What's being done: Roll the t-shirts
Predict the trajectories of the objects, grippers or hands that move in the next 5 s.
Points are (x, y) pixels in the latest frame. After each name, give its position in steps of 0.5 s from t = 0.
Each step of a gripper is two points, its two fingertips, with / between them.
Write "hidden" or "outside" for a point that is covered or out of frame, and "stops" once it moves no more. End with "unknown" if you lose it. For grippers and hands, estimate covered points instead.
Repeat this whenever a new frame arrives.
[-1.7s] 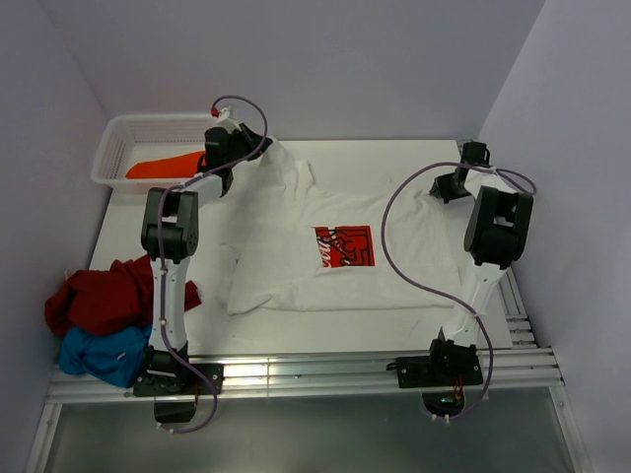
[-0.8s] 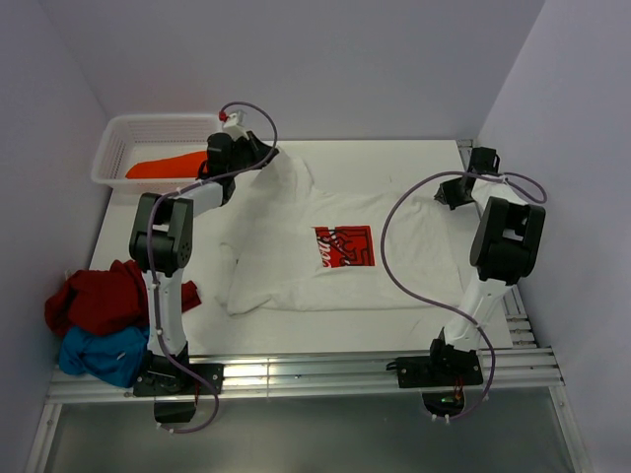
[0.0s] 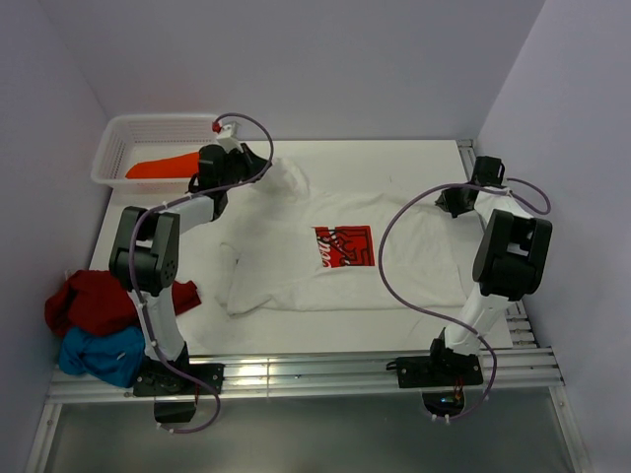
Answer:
white t-shirt with red print: (335, 246) (336, 248) (336, 250) (337, 253) (338, 256) (339, 259) (339, 261) (340, 263) stops
robot's left gripper: (271, 163)/(271, 163) (269, 167)/(269, 167) (266, 172)/(266, 172) (261, 175)/(261, 175) (260, 180)/(260, 180) (256, 190)/(256, 190) (256, 197)/(256, 197) (255, 206)/(255, 206) (253, 221)/(253, 221) (257, 248)/(257, 248) (258, 256)/(258, 256)
robot's right gripper: (438, 203)/(438, 203) (440, 206)/(440, 206) (442, 213)/(442, 213) (448, 212)/(448, 212) (450, 213)/(450, 213) (451, 219)/(451, 219) (451, 221)/(451, 221) (450, 229)/(450, 229) (449, 236)/(449, 236) (446, 243)/(449, 254) (410, 227)/(414, 232)

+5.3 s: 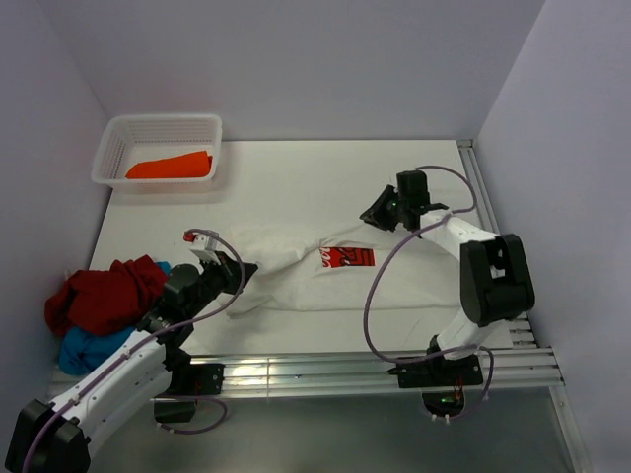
robot's left gripper: (256, 265)/(256, 265) (256, 278)/(256, 278) (253, 284)/(253, 284) (252, 291)/(252, 291) stops
robot's right gripper: (361, 217)/(365, 219) (341, 236)/(343, 237) (345, 250)/(347, 251) (314, 238)/(330, 242) (282, 239)/(296, 236) (267, 245)/(281, 239) (259, 252)/(271, 245) (262, 257)/(274, 250) (267, 256)/(271, 253) (268, 245)/(268, 245) (281, 255)/(281, 255)

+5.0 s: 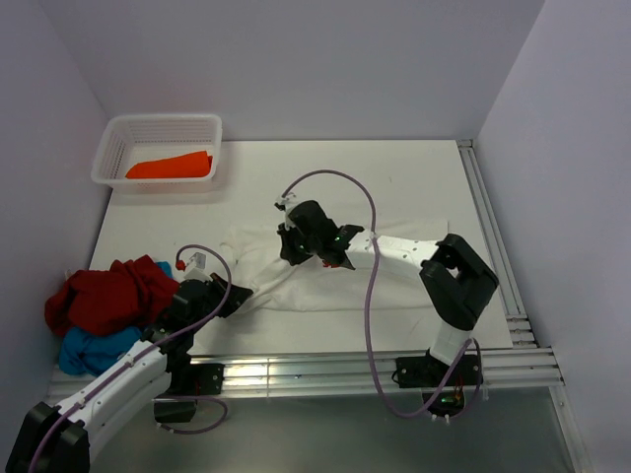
robot's left gripper: (251, 290)/(251, 290) (250, 291)/(250, 291) (248, 293)/(249, 292) (241, 292)/(245, 289) (233, 275)/(242, 270) (228, 244)/(239, 237) (231, 247)/(239, 241) (228, 238)/(234, 234) (237, 234)/(237, 234) (230, 232)/(230, 232) (232, 230)/(232, 230)
robot's right gripper: (282, 255)/(282, 255) (295, 270)/(295, 270) (299, 277)/(299, 277) (295, 288)/(302, 285) (301, 272)/(309, 269) (322, 243)/(327, 243) (326, 249)/(331, 250) (330, 239)/(337, 241) (332, 242)/(337, 244) (338, 240)/(343, 242) (345, 234)/(349, 236)

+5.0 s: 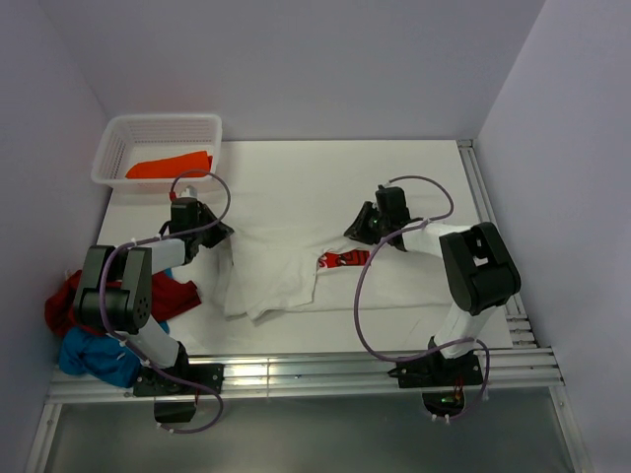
white t-shirt with red print: (339, 266) (338, 265) (337, 262) (334, 257) (331, 249) (329, 244) (323, 246) (300, 265) stops
robot's left gripper: (232, 230)/(232, 230) (232, 226)/(232, 226) (235, 224)/(235, 224) (239, 202)/(239, 202) (257, 180)/(257, 180) (262, 167)/(262, 167) (269, 161)/(269, 161) (280, 165)/(280, 165) (273, 166)/(288, 158) (237, 162)/(262, 151) (222, 226)/(246, 211)
robot's right gripper: (345, 234)/(349, 236) (354, 248)/(360, 251) (365, 235)/(379, 240) (358, 277)/(374, 280) (358, 289)/(375, 289) (357, 292)/(371, 290) (345, 295)/(345, 295) (274, 323)/(278, 320) (288, 266)/(300, 262) (305, 209)/(318, 209) (299, 212)/(312, 212)

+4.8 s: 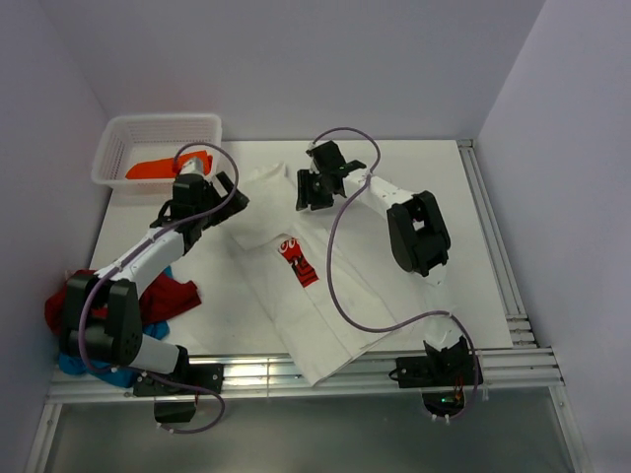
white t-shirt with red print: (298, 266) (298, 266) (298, 266) (301, 264) (309, 265) (312, 255) (314, 249) stops
robot's left gripper: (222, 213)/(247, 199) (219, 235)/(240, 219) (220, 235)/(235, 222) (232, 228)/(234, 226) (262, 205)/(263, 204) (275, 193)/(277, 192) (256, 205)/(275, 195) (234, 215)/(257, 203) (229, 269)/(250, 258) (223, 253)/(239, 234) (219, 230)/(233, 203)
robot's right gripper: (298, 209)/(311, 209) (302, 210)/(314, 211) (307, 211)/(313, 211) (316, 210)/(316, 210) (343, 219)/(343, 219) (346, 206)/(346, 206) (347, 195)/(369, 208) (341, 204)/(365, 214) (344, 259)/(368, 266) (346, 258)/(370, 263) (352, 251)/(376, 256)

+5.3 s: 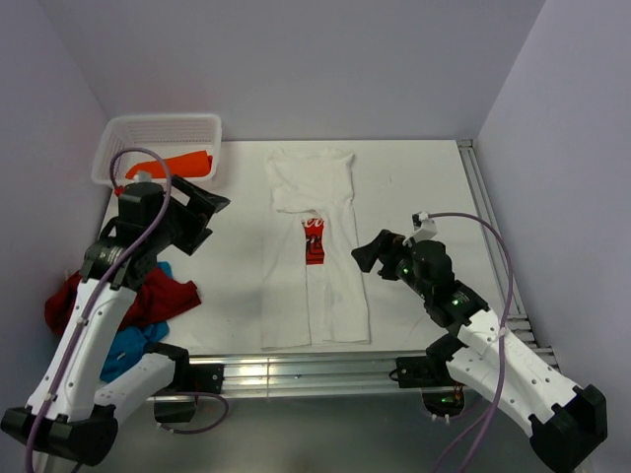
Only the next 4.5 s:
robot's left gripper: (210, 229)/(227, 200) (171, 239)/(182, 208) (201, 266)/(222, 247) (230, 300)/(248, 288) (241, 323)/(255, 310) (246, 327)/(261, 315) (254, 338)/(270, 329) (261, 343)/(268, 340) (264, 344)/(264, 344) (271, 331)/(271, 331)
robot's right gripper: (353, 251)/(378, 256) (353, 252)/(378, 258) (356, 264)/(380, 271) (355, 308)/(376, 313) (355, 332)/(375, 337) (356, 337)/(376, 342) (358, 337)/(371, 340) (360, 336)/(365, 337) (361, 335)/(361, 335) (357, 318)/(357, 318)

